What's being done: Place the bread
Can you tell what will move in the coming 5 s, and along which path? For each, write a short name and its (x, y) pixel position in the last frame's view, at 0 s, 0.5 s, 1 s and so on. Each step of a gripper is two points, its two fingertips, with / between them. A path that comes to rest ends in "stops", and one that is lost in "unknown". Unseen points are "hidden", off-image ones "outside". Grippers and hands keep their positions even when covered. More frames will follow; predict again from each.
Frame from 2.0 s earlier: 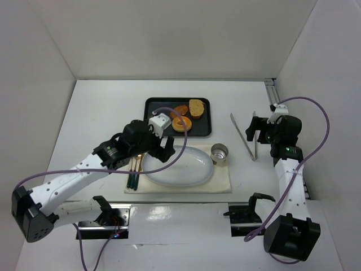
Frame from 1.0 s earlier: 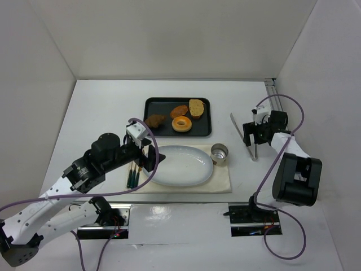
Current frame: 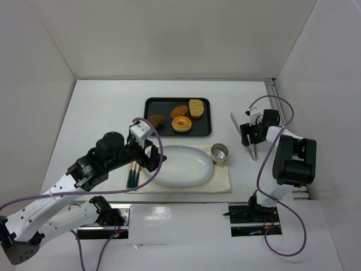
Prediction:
metal tongs: (248, 135) (248, 134) (235, 116) (213, 111) (188, 121) (188, 119) (187, 121) (185, 123) (183, 124) (181, 124) (180, 125)
robot's left gripper: (153, 143)/(167, 157) (152, 143)/(166, 156) (150, 142)/(165, 155) (146, 140)/(162, 152) (141, 138)/(158, 149) stops
robot's right gripper: (242, 142)/(254, 138) (246, 139)/(251, 138) (244, 111)/(249, 109) (213, 116)/(217, 111) (190, 127)/(194, 119) (190, 125)/(194, 115) (191, 124)/(194, 114) (189, 126)/(191, 115) (190, 127)/(190, 117) (186, 126)/(185, 116) (185, 125)/(184, 117)

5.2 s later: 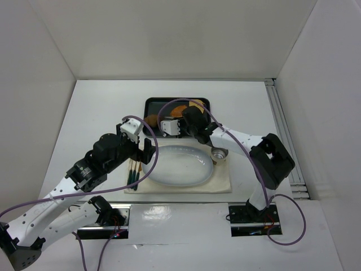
brown croissant: (153, 121) (152, 120) (153, 122) (163, 142) (173, 162) (176, 170) (176, 171) stops
metal tongs: (179, 125) (180, 124) (186, 124) (197, 140) (207, 156) (210, 161) (211, 160) (213, 150) (229, 131) (252, 127) (254, 130)
robot's right gripper: (185, 126)/(185, 119) (185, 125)/(185, 120) (188, 126)/(189, 120) (206, 145)/(206, 138) (218, 160)/(217, 154) (219, 163)/(218, 156) (219, 164)/(218, 154) (223, 158)/(223, 148) (230, 133)/(236, 124) (252, 130)/(259, 128) (250, 134)/(258, 132)

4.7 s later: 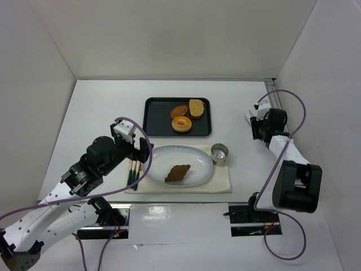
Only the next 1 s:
robot's right gripper: (253, 132)/(260, 130) (248, 135)/(258, 134) (249, 139)/(265, 138)

